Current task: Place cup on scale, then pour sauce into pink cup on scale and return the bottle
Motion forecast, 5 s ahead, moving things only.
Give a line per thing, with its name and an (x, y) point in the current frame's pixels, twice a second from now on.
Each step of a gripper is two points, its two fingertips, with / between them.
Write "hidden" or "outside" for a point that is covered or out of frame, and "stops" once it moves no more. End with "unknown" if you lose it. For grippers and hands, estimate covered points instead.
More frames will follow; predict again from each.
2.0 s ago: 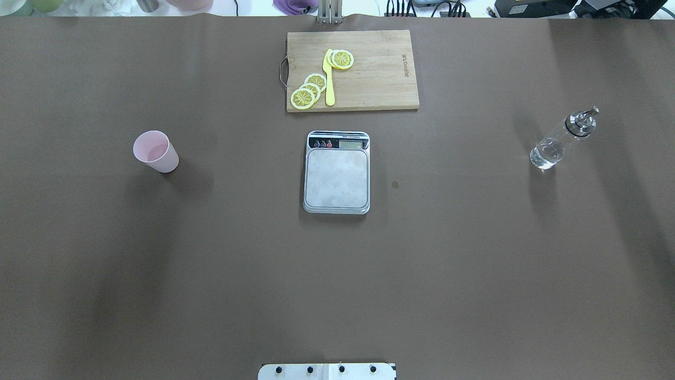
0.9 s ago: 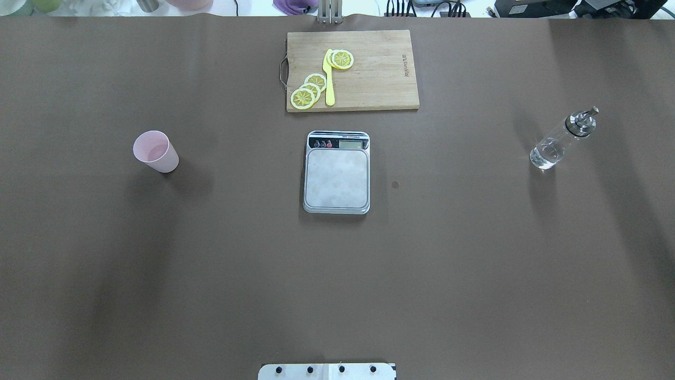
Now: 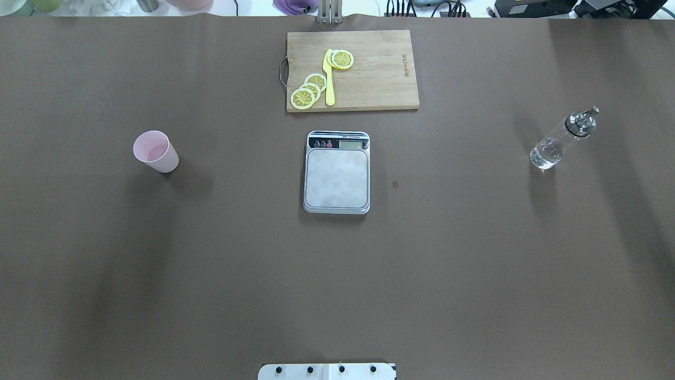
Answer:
robot's left gripper: outside outside outside outside outside outside outside (22, 128)/(67, 121) (82, 124)/(125, 118) (114, 135)/(152, 127) (113, 143)/(151, 134)

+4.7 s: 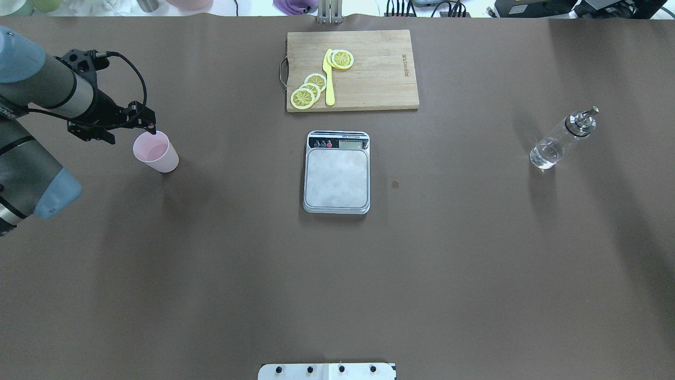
pink plastic cup: (156, 152) (156, 152) (156, 152) (157, 152) (159, 153) (170, 143) (184, 132) (237, 134) (291, 137) (330, 143) (337, 153)
robot's left gripper: (115, 139)/(153, 131) (115, 147)/(153, 138) (125, 155)/(160, 147) (133, 159)/(149, 156) (138, 157)/(146, 156) (141, 156)/(142, 155) (163, 137)/(164, 137) (244, 146)/(245, 145) (305, 145)/(306, 145) (314, 152)/(314, 152) (323, 161)/(323, 161)

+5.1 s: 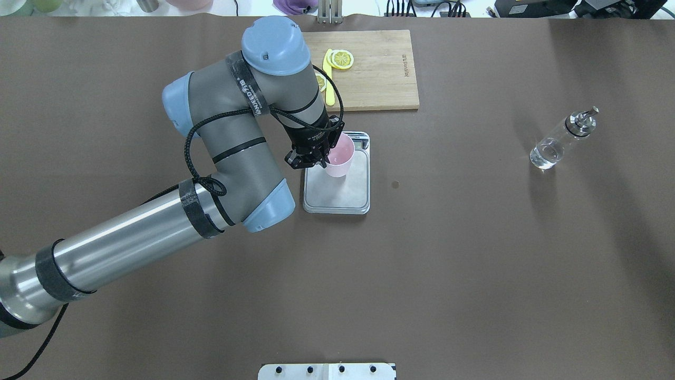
robot's left gripper: (323, 163)/(323, 162) (322, 165)/(323, 164) (310, 171)/(332, 152) (298, 173)/(331, 145) (243, 159)/(280, 131) (208, 141)/(247, 113) (205, 140)/(243, 112) (202, 142)/(241, 115) stops
robot's right gripper: outside outside outside outside outside (634, 153)/(672, 146) (610, 174)/(648, 166) (595, 167)/(632, 157) (585, 164)/(619, 151) (560, 164)/(593, 149) (564, 160)/(598, 144)

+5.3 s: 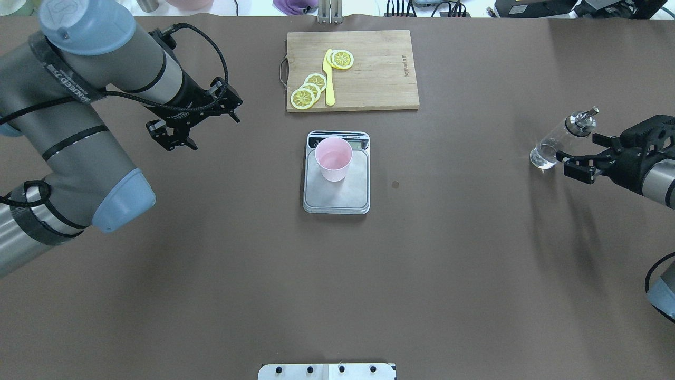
clear glass bottle with metal spout: (562, 140) (562, 140) (562, 140) (562, 140) (561, 140) (562, 140) (561, 136) (553, 117) (534, 78) (509, 58) (478, 75)
robot's left gripper: (196, 144)/(235, 119) (195, 145)/(233, 120) (196, 143)/(234, 119) (196, 142)/(234, 118) (196, 143)/(234, 118) (197, 143)/(235, 118) (197, 143)/(235, 118) (195, 142)/(233, 118) (187, 134)/(226, 112) (171, 124)/(212, 105) (147, 119)/(189, 102)
robot's right gripper: (557, 154)/(591, 138) (549, 148)/(583, 132) (544, 147)/(578, 131) (539, 145)/(573, 129) (537, 145)/(570, 130) (539, 147)/(572, 132) (543, 144)/(566, 133) (535, 123)/(559, 112) (514, 82)/(541, 70) (494, 61)/(525, 45) (467, 91)/(497, 72)

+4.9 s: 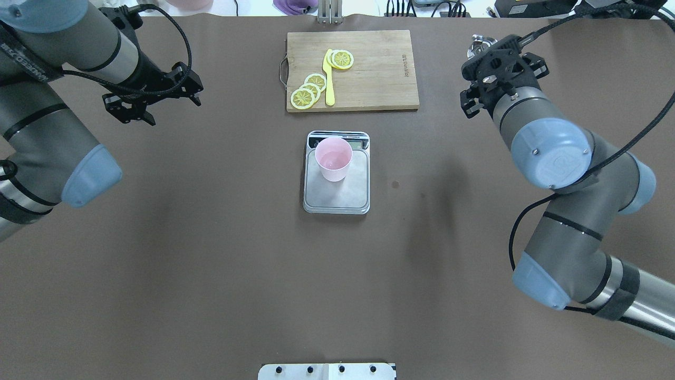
clear glass bottle with metal spout: (482, 69) (465, 93) (450, 115) (447, 123) (441, 126) (421, 128) (406, 126) (404, 122) (404, 120) stops
robot's left gripper: (154, 120)/(196, 102) (124, 117)/(167, 102) (106, 119)/(149, 105) (100, 119)/(144, 106) (97, 122)/(140, 109) (93, 127)/(135, 113) (91, 129)/(133, 115) (89, 126)/(130, 113) (83, 120)/(124, 106) stops
robot's right gripper: (473, 81)/(503, 62) (454, 114)/(481, 94) (445, 124)/(468, 103) (439, 130)/(456, 110) (437, 133)/(450, 114) (416, 134)/(426, 115) (402, 132)/(411, 114) (403, 126)/(410, 109) (404, 122)/(409, 106) stops

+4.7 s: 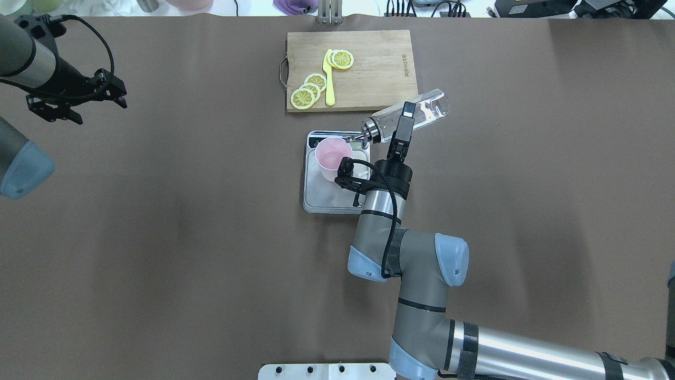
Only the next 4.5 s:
clear glass bottle with metal spout: (405, 117) (407, 115) (407, 114) (407, 112) (407, 110) (406, 109) (405, 110) (405, 116) (409, 120) (439, 114)
robot's right gripper: (405, 119)/(410, 104) (406, 118)/(411, 103) (406, 117)/(411, 102) (405, 114)/(410, 100) (405, 112)/(410, 98) (403, 107)/(407, 95) (403, 110)/(410, 97) (401, 117)/(413, 104) (400, 123)/(417, 109) (428, 116)/(453, 100)

